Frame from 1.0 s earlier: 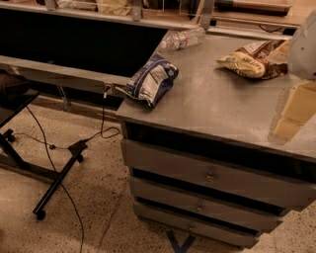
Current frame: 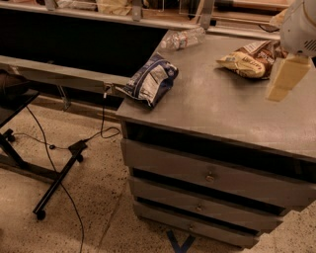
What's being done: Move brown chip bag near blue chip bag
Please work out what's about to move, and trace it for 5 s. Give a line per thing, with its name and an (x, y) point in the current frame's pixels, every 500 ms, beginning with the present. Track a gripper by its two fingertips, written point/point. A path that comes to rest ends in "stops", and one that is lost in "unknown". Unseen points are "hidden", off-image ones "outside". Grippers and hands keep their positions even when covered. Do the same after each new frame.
brown chip bag: (265, 60) (265, 60) (265, 60) (265, 60) (265, 60) (265, 60) (265, 60) (265, 60) (265, 60) (267, 53) (262, 43)
robot gripper: (274, 99)/(271, 22) (267, 92)/(270, 22) (261, 85)/(269, 21) (255, 81)/(266, 24) (247, 83)/(260, 32) (243, 82)/(255, 40) (244, 76)/(252, 48) (245, 69)/(249, 56) (245, 67)/(248, 59) (245, 51)/(248, 44) (248, 24)/(249, 19)

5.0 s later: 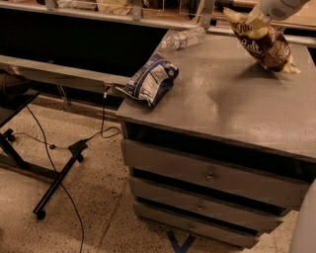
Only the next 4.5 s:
brown chip bag: (262, 43) (256, 44) (250, 45) (242, 49) (229, 58) (214, 60) (200, 59) (199, 61) (198, 65) (191, 92)
robot gripper: (248, 24)/(249, 19) (248, 21)/(249, 15) (248, 18)/(249, 12) (241, 19)/(242, 13) (220, 31)/(221, 24) (201, 36)/(202, 30) (188, 38)/(189, 31) (187, 43)/(187, 26) (188, 58)/(185, 14) (195, 74)/(194, 20)

